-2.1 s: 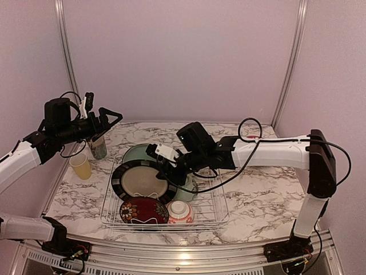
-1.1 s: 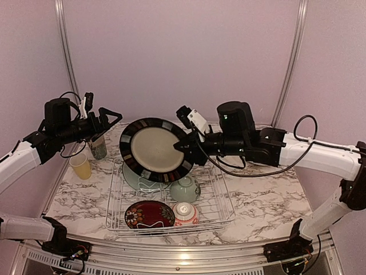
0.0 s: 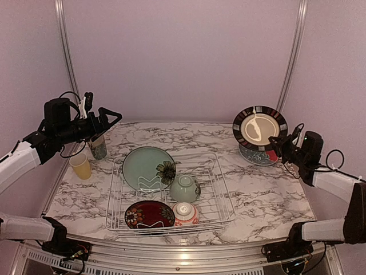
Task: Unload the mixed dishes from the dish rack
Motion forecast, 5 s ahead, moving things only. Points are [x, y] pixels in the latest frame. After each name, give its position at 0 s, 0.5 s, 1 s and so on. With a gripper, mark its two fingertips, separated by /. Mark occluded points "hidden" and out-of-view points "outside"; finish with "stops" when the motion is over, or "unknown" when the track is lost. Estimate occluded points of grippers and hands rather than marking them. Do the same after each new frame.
black-rimmed beige plate: [260, 128] [262, 137] [261, 146] [259, 149] [259, 147] [259, 148] [260, 150] [261, 152] [260, 150] stops
robot's right gripper: [270, 137]/[270, 139] [274, 147]/[274, 148] [270, 158]/[270, 160] [267, 154]/[267, 156] [266, 152]/[266, 156] [266, 150]/[268, 159] [267, 150]/[272, 162] [269, 153]/[275, 165] [267, 151]/[274, 162] [274, 139]/[285, 148] [230, 122]/[243, 120]

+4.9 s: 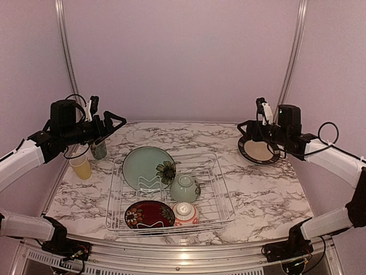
green flower plate: [149, 169] [149, 169] [149, 169] [148, 170] [148, 170] [148, 166] [149, 157] [161, 134] [210, 117] [255, 123] [258, 134]
robot's right gripper: [238, 127]/[251, 126] [177, 143]/[188, 133] [159, 165]/[166, 155] [161, 166]/[163, 162] [161, 163]/[161, 162] [161, 163]/[161, 161] [164, 149]/[165, 147] [175, 132]/[177, 131] [226, 119]/[227, 120] [268, 133]/[268, 135] [271, 145]/[271, 146]

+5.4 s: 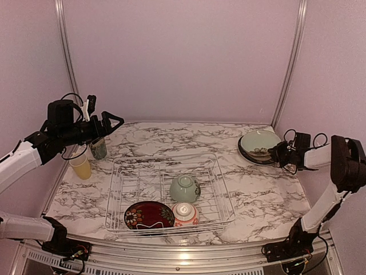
robot's right gripper: [269, 150]/[269, 151] [267, 151]/[268, 152] [266, 144]/[267, 150] [267, 142]/[270, 152] [266, 149]/[272, 160] [271, 153]/[279, 162] [253, 145]/[266, 148] [203, 155]/[213, 143] [164, 208]/[167, 189] [157, 215]/[158, 204] [156, 213]/[156, 210]

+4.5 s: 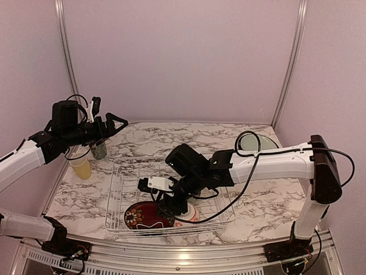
red floral plate: [149, 216] [149, 217] [149, 215] [145, 199] [165, 158] [215, 134] [247, 134] [260, 139] [263, 142] [259, 144] [259, 144]
robot's right gripper: [157, 215]/[158, 204] [156, 213]/[156, 210] [157, 210]/[157, 208] [154, 193]/[155, 190] [177, 153]/[178, 151] [231, 127]/[231, 128] [257, 141]/[257, 143] [267, 148]/[267, 150] [269, 146]/[270, 148] [265, 149]/[265, 150] [263, 145]/[265, 150]

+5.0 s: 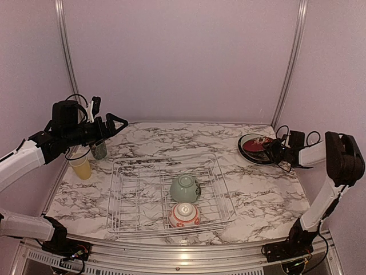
white bowl with orange pattern: [185, 216] [185, 216] [185, 216] [185, 216] [185, 216] [185, 216] [185, 216] [185, 216] [184, 215] [183, 214] [182, 209]
robot's right gripper: [263, 144]/[265, 150] [264, 140]/[269, 152] [268, 142]/[275, 154] [271, 138]/[281, 147] [242, 134]/[256, 136] [198, 160]/[211, 149] [182, 210]/[189, 193] [182, 220]/[186, 203] [183, 216]/[186, 204] [183, 215]/[186, 204] [182, 208]/[186, 197]

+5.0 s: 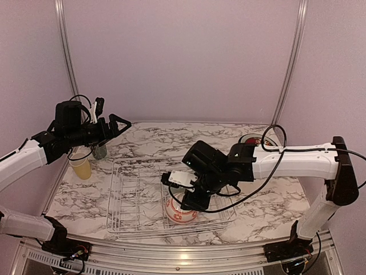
white bowl with orange pattern: [182, 209] [177, 183] [175, 146] [170, 137] [169, 136] [167, 137] [156, 139] [137, 129] [122, 137] [119, 141] [120, 148]
robot's left gripper: [117, 133]/[130, 124] [118, 133]/[131, 124] [140, 135]/[150, 124] [161, 137]/[166, 127] [168, 133]/[169, 128] [169, 129]/[169, 129] [163, 134]/[164, 134] [146, 123]/[147, 122] [134, 137]/[135, 137] [128, 145]/[129, 146] [129, 151]/[130, 152]
robot's right gripper: [182, 208]/[186, 197] [181, 180]/[187, 171] [183, 143]/[190, 140] [178, 134]/[184, 133] [177, 135]/[183, 134] [177, 135]/[182, 134] [177, 135]/[189, 132] [185, 134]/[198, 130] [191, 134]/[206, 130] [193, 136]/[207, 132] [193, 137]/[208, 133]

